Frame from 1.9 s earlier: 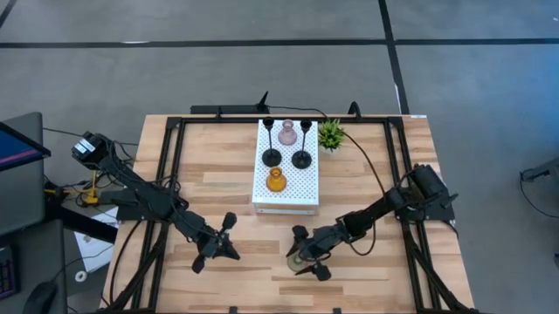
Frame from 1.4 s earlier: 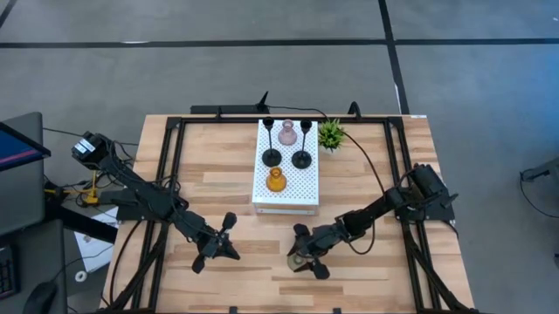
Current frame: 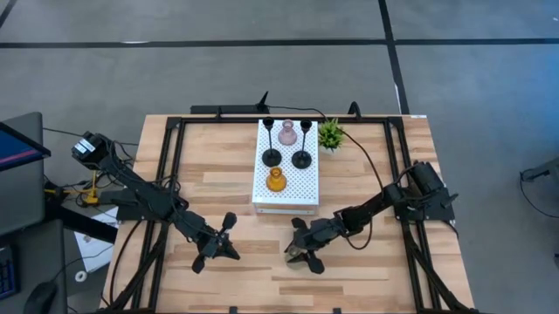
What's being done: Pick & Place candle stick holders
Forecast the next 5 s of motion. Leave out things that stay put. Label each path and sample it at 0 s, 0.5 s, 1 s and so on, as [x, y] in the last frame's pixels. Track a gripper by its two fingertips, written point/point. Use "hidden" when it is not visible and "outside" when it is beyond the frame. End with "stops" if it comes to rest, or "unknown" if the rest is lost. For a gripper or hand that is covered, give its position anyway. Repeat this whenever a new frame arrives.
pale green glass candle holder: [297, 260] [297, 257] [299, 246] [298, 215] [297, 183] stops
robot's right gripper: [287, 262]/[284, 253] [286, 261]/[284, 254] [290, 252]/[287, 245] [292, 212]/[291, 204] [286, 183]/[287, 176] [288, 180]/[289, 172] [289, 181]/[290, 172] [290, 181]/[291, 171] [299, 178]/[299, 169] [293, 184]/[294, 175] [293, 180]/[294, 171]

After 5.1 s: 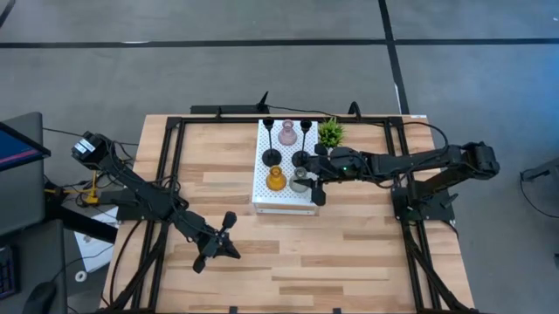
robot's left gripper: [240, 257]/[240, 257] [240, 257]/[240, 257] [240, 257]/[240, 257] [240, 257]/[240, 257] [244, 251]/[244, 251] [238, 246]/[238, 246] [231, 242]/[231, 242] [231, 242]/[231, 242] [231, 242]/[231, 242] [231, 242]/[231, 242] [238, 229]/[238, 230]
robot's right gripper: [293, 180]/[294, 171] [293, 178]/[295, 169] [298, 184]/[300, 168] [325, 190]/[325, 174] [329, 196]/[329, 190] [340, 192]/[339, 192] [359, 183]/[359, 183] [376, 183]/[376, 183] [362, 196]/[362, 196] [358, 199]/[358, 199] [354, 201]/[354, 201]

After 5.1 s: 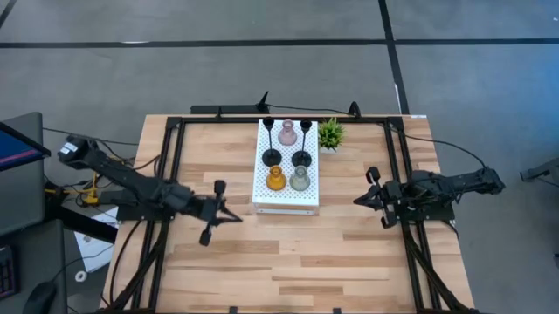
robot's left gripper: [242, 221]/[242, 221] [241, 193]/[241, 193] [214, 195]/[214, 195] [212, 200]/[212, 200] [216, 208]/[215, 208] [218, 213]/[218, 213] stops

